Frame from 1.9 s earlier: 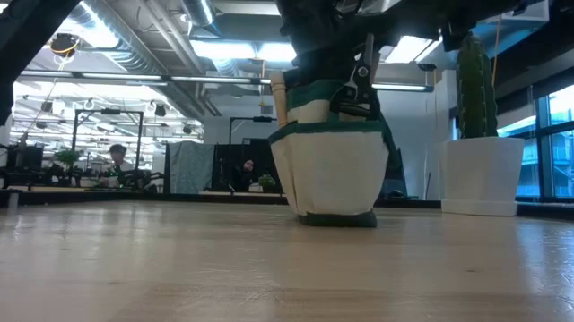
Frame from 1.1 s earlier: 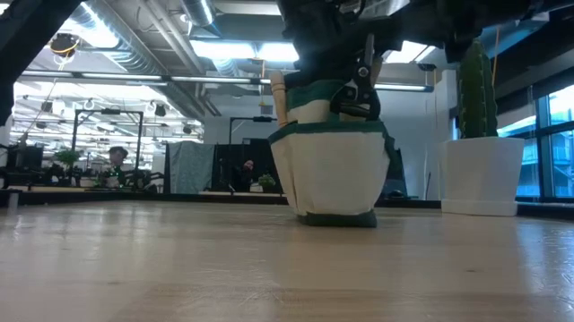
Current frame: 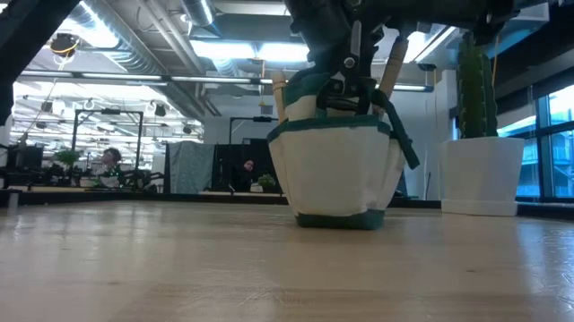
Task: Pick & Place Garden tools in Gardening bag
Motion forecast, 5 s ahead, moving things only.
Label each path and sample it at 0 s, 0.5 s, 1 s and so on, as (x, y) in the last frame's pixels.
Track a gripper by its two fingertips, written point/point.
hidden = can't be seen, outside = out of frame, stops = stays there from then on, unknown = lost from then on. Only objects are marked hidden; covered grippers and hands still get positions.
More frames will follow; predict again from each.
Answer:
cream and green gardening bag: (337, 151) (332, 150) (370, 148) (380, 148) stops
metal trowel with wooden handle: (403, 36) (432, 30) (443, 45) (445, 49) (450, 46) (453, 43) (453, 41) (462, 23) (466, 13) (463, 13) (455, 23)
black pruning shears: (345, 102) (307, 121) (309, 124) (309, 125) (312, 121) (320, 118) (325, 116) (322, 117) (319, 118) (317, 119) (313, 122)
wooden-handled garden tool: (286, 134) (273, 159) hidden hidden hidden hidden (323, 137) (321, 138) (320, 139) hidden hidden
robot's left gripper: (371, 113)/(371, 113) (382, 88)/(382, 88) (385, 68)/(388, 64) (382, 70)/(385, 68) (363, 77)/(365, 75) (356, 115)/(357, 114) (376, 101)/(376, 101) (379, 95)/(379, 95) (388, 75)/(388, 75) (386, 78)/(386, 78) (383, 100)/(383, 100)
robot's right gripper: (409, 9)/(409, 9) outside (442, 11)/(442, 11) (440, 12)/(440, 12) (446, 13)/(446, 13) (451, 10)/(451, 10) (451, 3)/(450, 3) outside (467, 1)/(467, 1) outside outside

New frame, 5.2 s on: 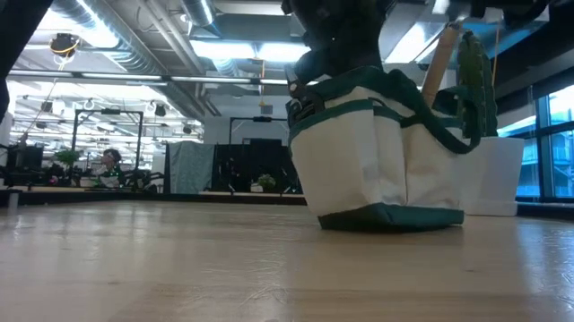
cream and green gardening bag: (380, 148) (381, 148) (384, 150) (387, 150) (389, 149) stops
metal trowel with wooden handle: (451, 30) (442, 25) (440, 44) (441, 59) (442, 73) (446, 84) (450, 95) (451, 96) stops
black pruning shears: (311, 123) (320, 120) (327, 118) (330, 117) (333, 116) (338, 113) (343, 110) stops
robot's left gripper: (385, 101)/(386, 101) (389, 98)/(389, 98) (390, 97)/(390, 97) (390, 97)/(390, 97) (389, 98)/(389, 97) (394, 91)/(394, 91) stops
robot's right gripper: outside outside (437, 9)/(437, 9) (435, 25)/(435, 26) (434, 42)/(434, 42) (436, 71)/(436, 71) (438, 71)/(438, 71) (435, 69)/(435, 69) (440, 74)/(441, 81) (435, 67)/(438, 76) (441, 62)/(441, 63)

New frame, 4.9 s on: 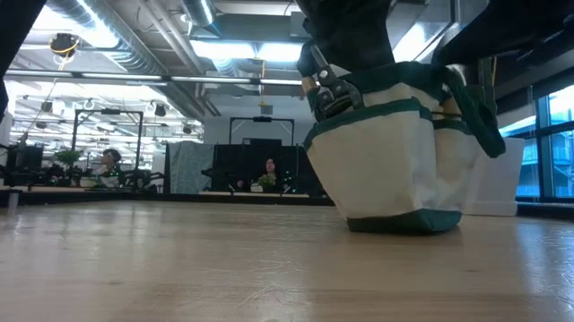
cream and green gardening bag: (392, 148) (390, 149) (384, 150) (378, 151) (373, 151) (369, 151) (366, 151) stops
metal trowel with wooden handle: (453, 99) (454, 102) (447, 105) (437, 111) (428, 118) (421, 123) (418, 124) (415, 124) (408, 123) stops
wooden-handled garden tool: (333, 137) (330, 136) (326, 135) (320, 135) (314, 134) (312, 133) (309, 131) (303, 130) stops
robot's left gripper: (396, 88)/(396, 88) (396, 88)/(396, 88) (396, 88)/(396, 88) (395, 88)/(395, 88) (393, 89)/(394, 89) (393, 89)/(394, 89) (393, 89)/(393, 89) (393, 89)/(393, 89) (394, 89)/(394, 89) (393, 89)/(393, 89) (404, 58)/(404, 57)
robot's right gripper: (439, 59)/(439, 61) (441, 63)/(441, 63) (438, 71)/(438, 71) (428, 66)/(428, 66) (418, 85)/(418, 85) (411, 96)/(411, 96) (405, 98)/(405, 98) (404, 100)/(405, 100) (397, 94)/(405, 103) (394, 60)/(402, 68) (413, 34)/(417, 39)

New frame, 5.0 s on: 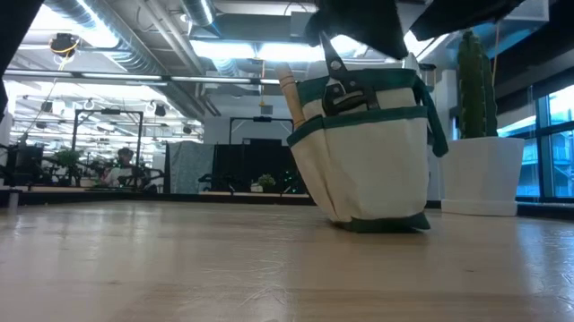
robot's left gripper: (404, 58)/(404, 57) outside outside outside outside outside outside outside outside outside outside
robot's right gripper: (413, 34)/(417, 39) (441, 32)/(438, 48) outside outside outside outside outside outside outside outside outside

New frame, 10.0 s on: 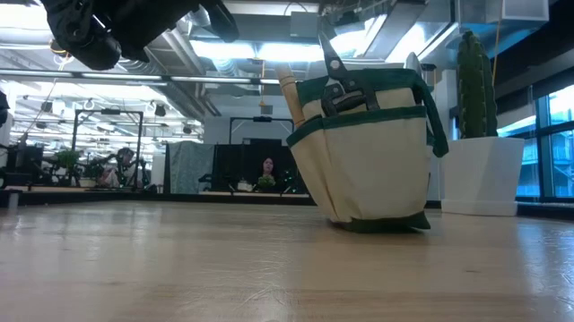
translucent green spray bottle: hidden hidden hidden hidden hidden hidden (569, 54) (554, 38) (538, 22) (508, 8) (438, 2)

